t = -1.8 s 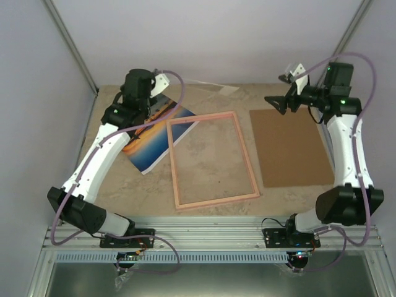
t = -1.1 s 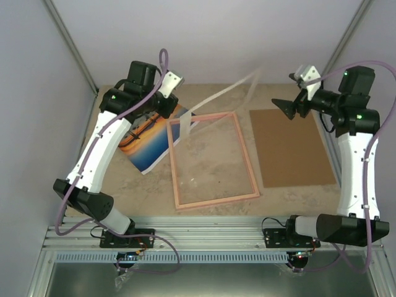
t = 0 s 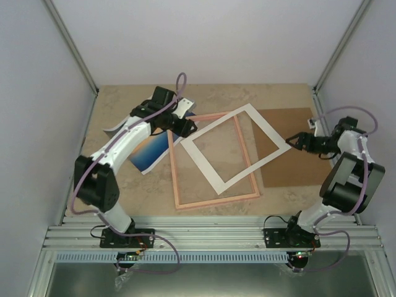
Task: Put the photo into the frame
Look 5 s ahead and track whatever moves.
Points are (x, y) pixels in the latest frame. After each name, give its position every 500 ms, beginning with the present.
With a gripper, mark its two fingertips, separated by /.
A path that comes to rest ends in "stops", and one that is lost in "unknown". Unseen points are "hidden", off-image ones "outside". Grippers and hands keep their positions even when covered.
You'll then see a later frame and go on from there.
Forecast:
white mat border: (236, 148) (236, 148) (236, 148) (235, 146) (229, 129) (219, 106) (207, 132) (195, 160) (204, 155) (205, 151) (203, 145)
robot's left gripper: (186, 123)/(196, 129) (191, 122)/(201, 128) (190, 121)/(200, 127) (190, 121)/(200, 127) (181, 114)/(195, 121) (123, 91)/(142, 90) (107, 88)/(127, 85) (111, 93)/(130, 91) (115, 96)/(133, 93) stops
robot's right gripper: (286, 141)/(296, 144) (275, 156)/(280, 167) (264, 158)/(267, 167) (264, 157)/(264, 160) (270, 131)/(270, 131) (243, 120)/(243, 120) (221, 139)/(220, 139) (224, 144)/(224, 144) (234, 139)/(234, 139) (235, 135)/(235, 135) (236, 128)/(236, 128)

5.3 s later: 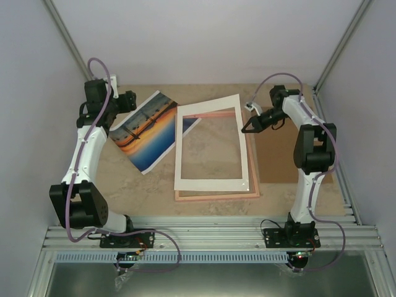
white mat border: (211, 145) (214, 150) (215, 152) (215, 153) stops
robot's left gripper: (117, 98)/(135, 95) (117, 98)/(135, 95) (117, 98)/(135, 96) (117, 98)/(135, 96) (115, 98)/(135, 96) (111, 110)/(136, 115) (102, 137)/(124, 132) (112, 151)/(126, 141) (118, 145)/(121, 142) (109, 137)/(110, 136) (113, 147)/(117, 143)
robot's right gripper: (243, 131)/(243, 131) (245, 136)/(246, 136) (245, 138)/(245, 138) (244, 137)/(247, 137) (245, 136)/(254, 133) (247, 123)/(258, 116) (245, 123)/(256, 117) (244, 124)/(254, 119) (244, 127)/(253, 123) (244, 127)/(253, 124) (245, 130)/(254, 128)

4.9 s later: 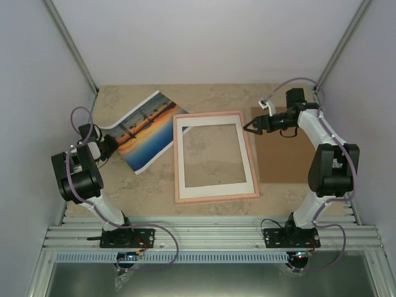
white mat border: (214, 155) (214, 155) (209, 158) (203, 162) stops
pink wooden picture frame: (215, 157) (215, 157) (210, 159) (204, 163) stops
sunset photo: (148, 131) (146, 128) (134, 116) (133, 89) (166, 94) (183, 128) (189, 141) (191, 146) (194, 151) (197, 155) (197, 154)
robot's left gripper: (113, 148)/(117, 143) (116, 143)/(116, 143) (103, 118)/(103, 118) (81, 79)/(81, 79) (154, 78)/(154, 78) (198, 137)/(198, 137) (212, 158)/(212, 158) (215, 165)/(215, 165) (219, 173)/(219, 173) (220, 177)/(220, 177) (217, 178)/(217, 178)
robot's right gripper: (244, 128)/(254, 126) (246, 147)/(258, 145) (239, 152)/(247, 153) (239, 153)/(246, 155) (253, 143)/(259, 147) (268, 134)/(274, 138) (277, 131)/(281, 136) stops

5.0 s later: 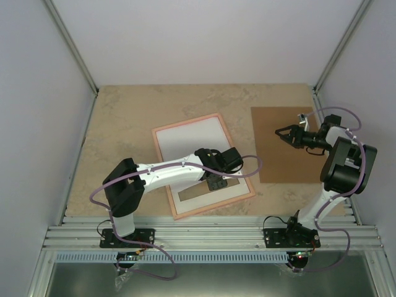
pink wooden picture frame: (202, 165) (202, 165) (202, 165) (202, 164) (196, 156) (191, 141) stops
sunset photo: (197, 154) (198, 156) (200, 160) (201, 162) (196, 154) (191, 140) stops
robot's left gripper: (217, 178)/(217, 178) (216, 173)/(220, 185) (219, 173)/(226, 195) (211, 189)/(215, 213) (198, 179)/(198, 203) (195, 157)/(200, 180) (243, 135)/(261, 150) (252, 154)/(273, 156) (250, 154)/(270, 153) (250, 153)/(270, 151) (251, 153)/(270, 149)
robot's right gripper: (276, 132)/(281, 137) (276, 132)/(281, 138) (276, 132)/(281, 137) (276, 132)/(281, 137) (276, 132)/(281, 137) (281, 129)/(290, 132) (316, 136)/(330, 138) (313, 149)/(329, 150) (311, 152)/(327, 152) (308, 150)/(325, 149) (306, 150)/(322, 149)

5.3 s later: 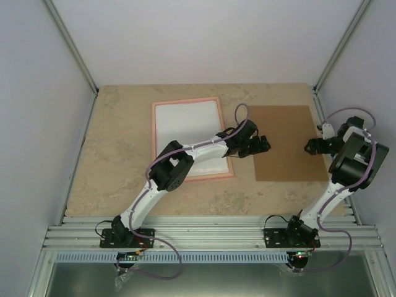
brown backing board: (286, 144) (278, 140) (263, 139) (250, 140) (243, 140) (243, 140) (245, 139) (249, 134) (251, 120) (249, 77) (222, 89)
robot's left gripper: (253, 152)/(270, 147) (251, 145)/(268, 141) (232, 146)/(250, 142) (221, 143)/(239, 139) (211, 146)/(228, 142) (205, 147)/(222, 142) (212, 146)/(225, 142) (227, 135)/(232, 132) (235, 128)/(235, 128) (232, 94)/(232, 94) (196, 102)/(197, 103)
robot's right gripper: (304, 149)/(320, 149) (301, 149)/(316, 148) (282, 147)/(295, 145) (272, 147)/(284, 145) (266, 149)/(277, 147) (266, 149)/(277, 147) (267, 148)/(278, 147) (270, 147)/(280, 146) (272, 145)/(282, 146) (297, 115)/(308, 113) (315, 96)/(327, 94)

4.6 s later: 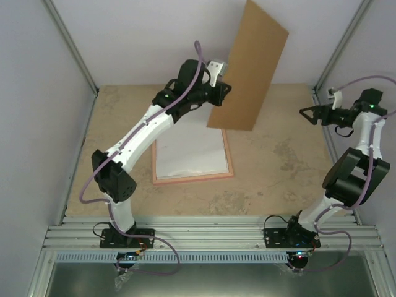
brown backing board: (249, 69) (217, 93) (215, 144) (221, 148) (220, 154) (221, 154) (234, 135) (239, 127) (240, 117) (215, 119) (202, 123)
robot's left gripper: (230, 88)/(230, 88) (192, 112)/(192, 112) (188, 152)/(188, 152) (192, 157)/(192, 157) (192, 162)/(192, 162) (191, 164)/(191, 164) (184, 153)/(182, 157) (169, 133)/(175, 147) (164, 112)/(178, 131) (123, 105)/(143, 105) (123, 124)/(139, 118)
robot's right gripper: (301, 111)/(312, 109) (318, 93)/(330, 90) (291, 97)/(302, 86) (259, 121)/(264, 110) (249, 128)/(250, 123) (244, 131)/(244, 130) (254, 120)/(254, 120) (263, 112)/(263, 112) (264, 102)/(264, 103) (239, 103)/(239, 103) (224, 110)/(224, 111)

